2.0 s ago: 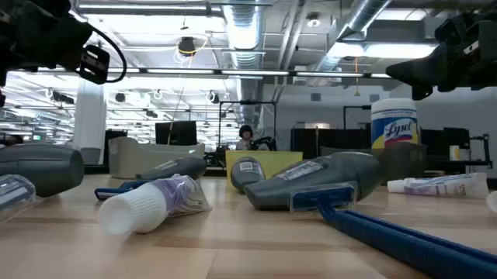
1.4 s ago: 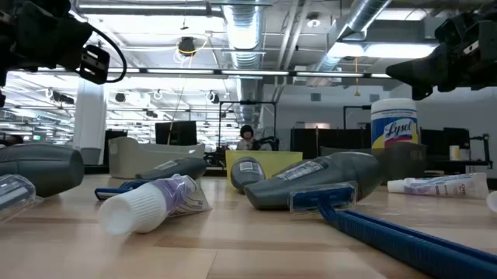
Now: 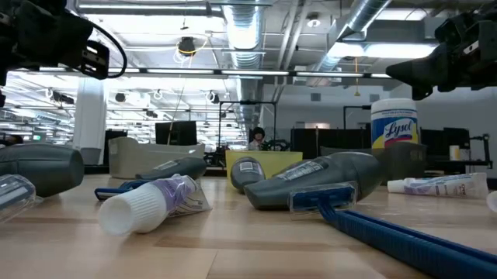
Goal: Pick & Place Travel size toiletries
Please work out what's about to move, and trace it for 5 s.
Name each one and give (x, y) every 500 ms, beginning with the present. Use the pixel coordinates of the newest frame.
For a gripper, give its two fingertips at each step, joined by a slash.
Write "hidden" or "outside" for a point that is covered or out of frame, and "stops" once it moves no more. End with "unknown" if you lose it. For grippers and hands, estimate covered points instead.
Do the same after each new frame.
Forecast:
white and purple toothpaste tube: (440, 186) (440, 186) (440, 186) (440, 186) (440, 186) (440, 186) (440, 186) (440, 186) (440, 186) (439, 186) (385, 137)
robot's left gripper: (91, 28)/(91, 28) (103, 32)/(103, 32) (106, 33)/(106, 33) (106, 32)/(106, 32) (106, 31)/(106, 31) (106, 31)/(106, 31) (106, 31)/(106, 31) (106, 29)/(106, 29) (106, 27)/(106, 27) stops
robot's right gripper: (386, 73)/(386, 73) (386, 73)/(386, 73) (386, 58)/(386, 58) (382, 57)/(382, 57) outside outside (300, 81)/(308, 88) (409, 141)/(405, 141) (451, 200)/(446, 197) (455, 204)/(452, 203) (397, 154)/(396, 155)

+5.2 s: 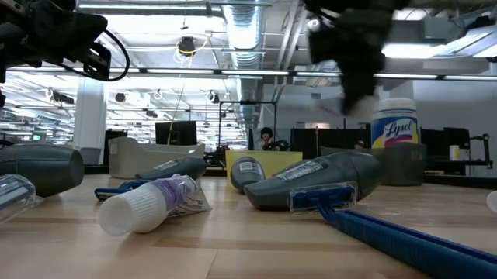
white and purple toothpaste tube: (349, 105) (319, 125) (289, 144) hidden hidden hidden hidden hidden hidden hidden hidden
robot's right gripper: (342, 114)/(342, 116) (273, 96)/(274, 97) (276, 143)/(277, 143) (277, 141)/(286, 142) (304, 55)/(313, 63) outside outside outside outside outside outside

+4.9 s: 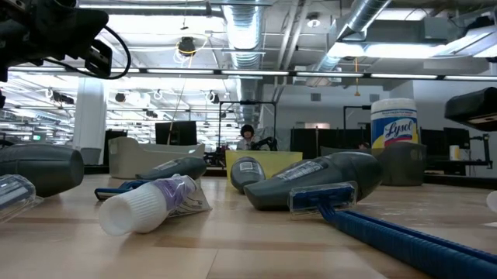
white and purple toothpaste tube: hidden (488, 99) (350, 80) (284, 101) hidden hidden hidden hidden hidden hidden hidden
robot's right gripper: outside outside (343, 69)/(343, 73) (286, 107)/(288, 108) (285, 146)/(287, 147) (289, 116)/(296, 120) (327, 46)/(342, 55) (328, 84)/(351, 86) (332, 144)/(359, 146) (326, 185)/(357, 189) (343, 204)/(357, 206)

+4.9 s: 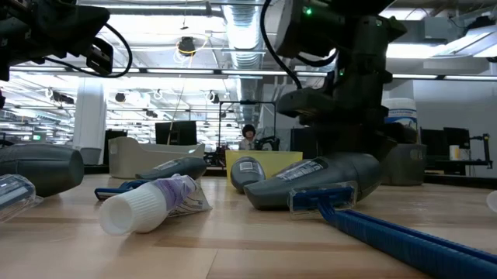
white and purple toothpaste tube: hidden hidden (306, 102) (277, 110) (262, 143) hidden hidden hidden hidden hidden hidden
white and purple toothpaste tube: (494, 201) (494, 201) (494, 201) (494, 201) (494, 201) (494, 201) (494, 201) (494, 201) (494, 201) (494, 201) (490, 186)
robot's right gripper: (340, 203)/(358, 205) (352, 203)/(357, 203) (317, 108)/(321, 111) (288, 116)/(291, 117) (280, 145)/(281, 145) (279, 147)/(282, 146) (286, 88)/(293, 98) outside outside/(451, 83) outside/(483, 189) outside

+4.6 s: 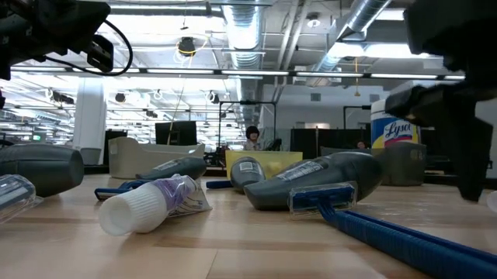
white and purple toothpaste tube: (494, 201) (489, 182) (468, 163) (379, 146) (291, 129) (238, 119) hidden hidden hidden hidden hidden
robot's right gripper: outside/(481, 205) outside (471, 137)/(458, 139) (284, 57)/(285, 59) (246, 88)/(248, 90) (230, 118)/(233, 120) (234, 122)/(239, 124) (237, 55)/(247, 65) outside/(264, 20) (172, 43)/(225, 93) (108, 146)/(200, 179)

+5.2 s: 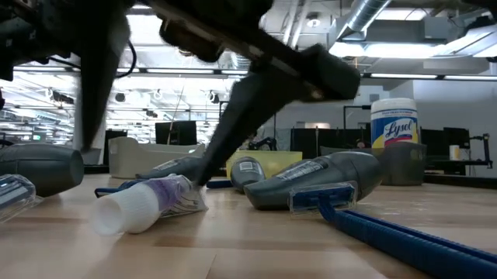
white and purple toothpaste tube: (148, 204) (158, 204) (197, 204) (219, 155) (241, 106) (259, 72) (266, 100) (272, 127) (275, 143) (274, 143) hidden
robot's left gripper: (114, 16)/(114, 16) (116, 20)/(116, 20) (116, 20)/(116, 20) (116, 19)/(116, 19) (116, 17)/(116, 17) (117, 17)/(117, 17) (117, 16)/(117, 15) (129, 23)/(128, 22) (134, 14)/(134, 14) (139, 20)/(136, 14) outside
robot's right gripper: (97, 152)/(196, 184) (118, 194)/(212, 218) (175, 217)/(232, 225) (190, 201)/(212, 204) (228, 41)/(237, 46) (276, 85)/(279, 85) (287, 112)/(290, 112) (281, 133)/(284, 133) (284, 146)/(286, 146) (279, 146)/(284, 145) (276, 83)/(284, 87)

